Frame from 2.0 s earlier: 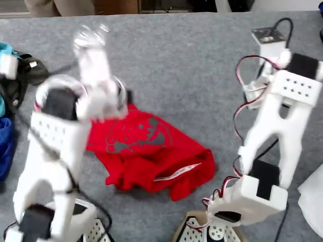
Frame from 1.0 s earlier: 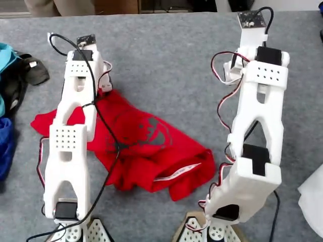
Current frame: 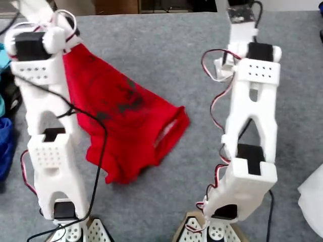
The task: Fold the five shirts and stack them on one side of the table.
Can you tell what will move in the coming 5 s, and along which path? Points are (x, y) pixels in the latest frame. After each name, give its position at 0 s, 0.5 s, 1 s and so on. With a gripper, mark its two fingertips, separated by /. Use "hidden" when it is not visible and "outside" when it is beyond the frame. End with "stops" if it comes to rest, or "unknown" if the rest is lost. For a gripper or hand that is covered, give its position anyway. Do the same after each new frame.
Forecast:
red shirt with dark print: (116, 115) (107, 119) (103, 131) (101, 136) (98, 138) stops
left gripper: (72, 44)/(68, 47) (58, 65)/(54, 68) (56, 125)/(53, 128) (55, 145)/(44, 149) (50, 134)/(29, 142) (48, 133)/(20, 142) (48, 140)/(22, 149) (46, 145)/(22, 153) (36, 147)/(18, 151) (28, 139)/(14, 146) (41, 130)/(20, 141)
right gripper: (225, 72)/(239, 74) (219, 64)/(235, 66) (218, 64)/(233, 65) (213, 67)/(229, 67) (208, 71)/(223, 70) (202, 75)/(218, 73) (192, 79)/(207, 76) (184, 82)/(199, 79) (184, 82)/(199, 79) (183, 83)/(198, 80) (180, 83)/(196, 80)

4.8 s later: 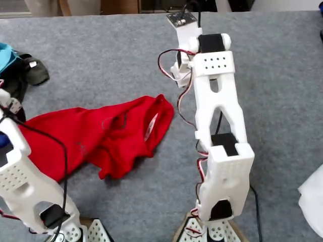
red shirt with dark print: (96, 139) (96, 139) (97, 139) (98, 140) (98, 138) (97, 131) (91, 128) (93, 132) (93, 131) (104, 122) (129, 100)
left gripper: (26, 127)/(10, 139) (63, 136)/(35, 144) (63, 149)/(45, 155) (63, 163)/(54, 166) (59, 158)/(54, 159) (39, 109)/(35, 112) (27, 96)/(23, 99) (33, 112)/(29, 115) (33, 112)/(29, 115) (39, 105)/(34, 108) (52, 88)/(48, 91)
right gripper: (183, 83)/(198, 80) (176, 83)/(192, 81) (162, 93)/(173, 91) (148, 103)/(155, 101) (148, 92)/(153, 91) (167, 56)/(175, 56) (149, 73)/(164, 75) (133, 91)/(145, 91) (139, 95)/(144, 95) (155, 81)/(160, 81) (180, 51)/(185, 51)

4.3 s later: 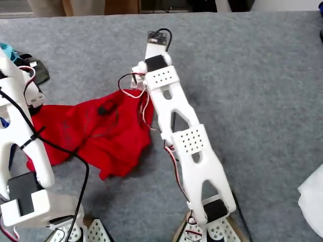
red shirt with dark print: (94, 131) (119, 109) (144, 87) (147, 99) (145, 119) (144, 135) stops
left gripper: (33, 112)/(29, 115) (47, 95)/(42, 98) (60, 77)/(55, 81) (72, 101)/(68, 104) (84, 136)/(79, 137) (91, 163)/(86, 162) (79, 157)/(74, 157) stops
right gripper: (145, 92)/(150, 93) (170, 63)/(175, 63) (195, 34)/(200, 34) (199, 71)/(204, 71) (197, 126)/(202, 125) (196, 161)/(202, 159) (194, 114)/(209, 113) (189, 109)/(204, 108) (181, 114)/(196, 111) (182, 116)/(192, 115) (193, 113)/(200, 113)

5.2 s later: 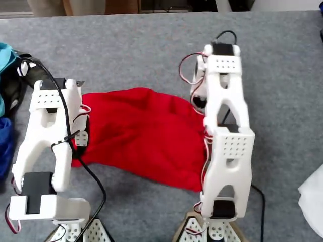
red shirt with dark print: (144, 137) (144, 137) (144, 137) (144, 137) (144, 137) (144, 137) (144, 132) (147, 111) (149, 91) (146, 68) (191, 78)
left gripper: (79, 157)/(74, 157) (79, 157)/(74, 157) (79, 157)/(74, 157) (79, 157)/(74, 157) (79, 157)/(74, 157) (79, 157)/(74, 157) (77, 149)/(73, 149) (72, 118)/(67, 119) (66, 87)/(61, 90) (49, 48)/(44, 52) (29, 53)/(15, 59)
right gripper: (200, 110)/(206, 111) (194, 115)/(202, 116) (188, 119)/(198, 121) (182, 122)/(195, 125) (181, 119)/(194, 124) (181, 118)/(190, 123) (184, 109)/(189, 112) (195, 70)/(200, 72) (206, 30)/(212, 32) (228, 9)/(234, 11) (283, 9)/(289, 11)

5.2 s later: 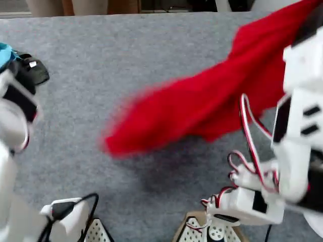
red shirt with dark print: (223, 91) (246, 119) (243, 122) (242, 126) (244, 131) (246, 136) stops
left gripper: (23, 68)/(3, 76) (43, 101)/(13, 101) (103, 127)/(86, 123) (154, 150)/(149, 142) (172, 161)/(165, 149) (185, 169)/(178, 153) (183, 164)/(175, 150) (193, 174)/(185, 159) (192, 182)/(183, 168) (186, 182)/(179, 173) (185, 179)/(181, 175)
right gripper: (312, 11)/(318, 14) (303, 17)/(309, 20) (305, 36)/(310, 40) (307, 52)/(311, 55) outside outside outside outside outside outside outside

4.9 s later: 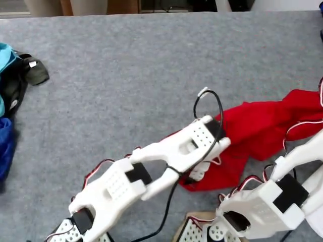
red shirt with dark print: (246, 138) (249, 133) (251, 128) (219, 119) (178, 109) (146, 105) (144, 110) (138, 115) stops
left gripper: (185, 183)/(182, 178) (183, 165)/(179, 161) (180, 146)/(177, 143) (140, 132)/(136, 131) (90, 118)/(86, 120) (57, 131)/(52, 134) (71, 144)/(57, 144) (70, 132)/(46, 134) (80, 113)/(54, 117) (93, 91)/(68, 98) (81, 86)/(63, 98)
right gripper: outside outside outside outside outside (226, 21)/(231, 23) (210, 51)/(218, 54) (198, 59)/(213, 64) (194, 59)/(212, 64) (193, 57)/(210, 62) (191, 63)/(208, 67)

